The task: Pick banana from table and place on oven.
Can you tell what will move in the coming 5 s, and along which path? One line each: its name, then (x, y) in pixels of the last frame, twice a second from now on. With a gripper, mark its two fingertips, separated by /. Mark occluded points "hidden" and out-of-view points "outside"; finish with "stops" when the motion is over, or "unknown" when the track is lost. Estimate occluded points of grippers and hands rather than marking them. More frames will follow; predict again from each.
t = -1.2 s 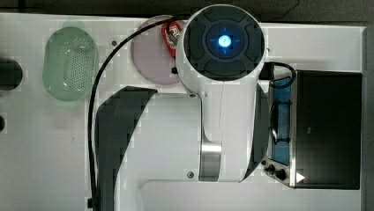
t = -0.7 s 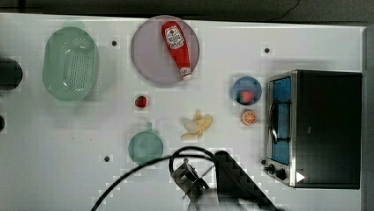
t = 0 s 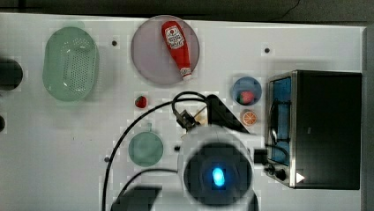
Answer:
peeled toy banana: (198, 125) (198, 125) (198, 125) (198, 125) hidden hidden (227, 114) (274, 116) (331, 118) hidden hidden
gripper: (215, 151)/(191, 123) (208, 135)/(191, 113) (205, 130)/(189, 111) (201, 138)/(189, 125) (200, 130)/(194, 122) (202, 118)/(195, 109) (223, 126)/(213, 113) (269, 136)/(260, 123) (326, 139)/(318, 130) (329, 128)/(320, 119) (338, 135)/(317, 117)

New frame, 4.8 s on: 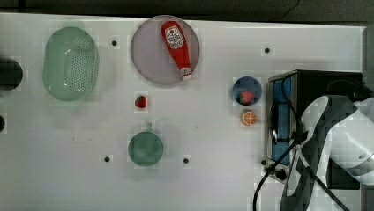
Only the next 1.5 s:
gripper: (335, 135)/(317, 119) (340, 140)/(314, 120) (349, 145)/(313, 123) (259, 157)/(220, 126)

